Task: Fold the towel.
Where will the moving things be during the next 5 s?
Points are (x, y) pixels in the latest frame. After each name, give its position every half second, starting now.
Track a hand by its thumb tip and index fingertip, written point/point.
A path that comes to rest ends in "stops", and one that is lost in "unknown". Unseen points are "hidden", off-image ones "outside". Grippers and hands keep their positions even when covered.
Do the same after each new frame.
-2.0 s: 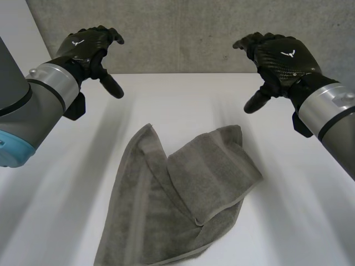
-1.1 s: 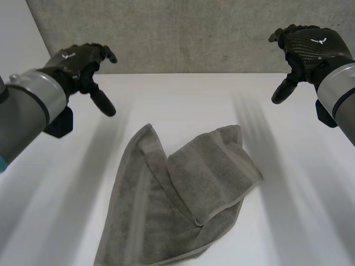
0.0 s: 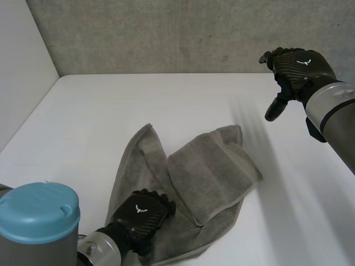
grey towel: (173, 195) (173, 195) (177, 189) (182, 184) (183, 176) (171, 158) (166, 148) (177, 36) (186, 46) (192, 93) (199, 141)
left hand: (146, 263)/(172, 213) (155, 263)/(177, 227) (159, 251)/(179, 219) (164, 239)/(180, 211) (161, 216)/(175, 192) (134, 152)/(143, 132) (126, 128)/(134, 110) outside outside outside (105, 120)/(113, 108)
right hand: (268, 119)/(260, 62) (270, 122)/(260, 66) (269, 125)/(258, 70) (268, 129)/(256, 74) (260, 140)/(246, 87) (224, 185)/(206, 138) (215, 162)/(201, 136) outside outside outside (269, 132)/(252, 100)

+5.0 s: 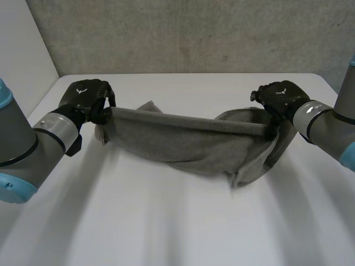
grey towel: (199, 141) (197, 147) (192, 147) (184, 153) (175, 158) (175, 157) (175, 156) (183, 144) (183, 84) (179, 33) (184, 74)
left hand: (105, 120)/(113, 108) (108, 120)/(117, 106) (104, 112)/(113, 98) (96, 114)/(106, 101) (87, 115)/(98, 104) (83, 119)/(95, 106) (79, 122)/(91, 108) (71, 111)/(81, 98) (69, 96)/(77, 85) outside outside
right hand: (269, 132)/(252, 100) (248, 149)/(231, 130) (261, 137)/(247, 118) (266, 160)/(253, 140) (271, 182)/(258, 161) (256, 164)/(244, 143) (241, 146)/(231, 125) (267, 119)/(255, 108) (286, 105)/(274, 93) outside outside

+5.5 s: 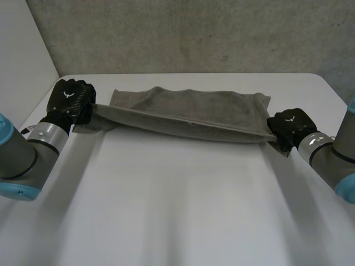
grey towel: (189, 115) (188, 102) (187, 133) (189, 150) (189, 155) (189, 156) (204, 156) (253, 157) (229, 154) (226, 156) (224, 158)
left hand: (87, 119)/(93, 104) (66, 85)/(73, 69) (71, 103)/(78, 91) (86, 122)/(92, 110) (83, 127)/(88, 95) (94, 152)/(99, 116) (86, 150)/(93, 136) (94, 155)/(98, 127) (91, 152)/(99, 141) (119, 159)/(129, 144) (146, 166)/(159, 146)
right hand: (283, 149)/(272, 131) (316, 94)/(303, 74) (311, 116)/(293, 99) (293, 132)/(278, 115) (295, 124)/(275, 86) (300, 170)/(278, 129) (306, 171)/(291, 154) outside (224, 119)/(205, 93) (242, 143)/(221, 111) (260, 168)/(237, 129)

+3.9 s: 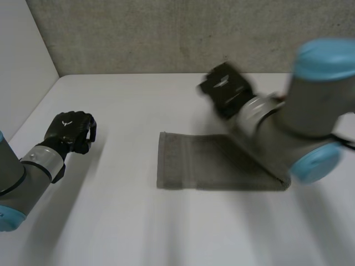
grey towel: (229, 154) (227, 156) (224, 157) (222, 159) (220, 159) (216, 159) (209, 158) (207, 158) (215, 160) (202, 164) (195, 164)
left hand: (86, 150)/(93, 141) (113, 157)/(123, 143) (140, 164)/(153, 146) (168, 171)/(183, 148) (160, 176)/(174, 151) (151, 178)/(166, 153) (142, 176)/(157, 148) (132, 175)/(145, 146) (128, 173)/(141, 144) (125, 170)/(137, 139) (124, 163)/(135, 129)
right hand: (220, 114)/(202, 90) (239, 138)/(218, 108) (257, 163)/(234, 125) (275, 187)/(250, 143) (275, 187)/(250, 143) (275, 187)/(251, 145) (275, 186)/(257, 155) (272, 186)/(255, 161) (283, 173)/(268, 152) (213, 151)/(196, 130) (189, 176)/(164, 146)

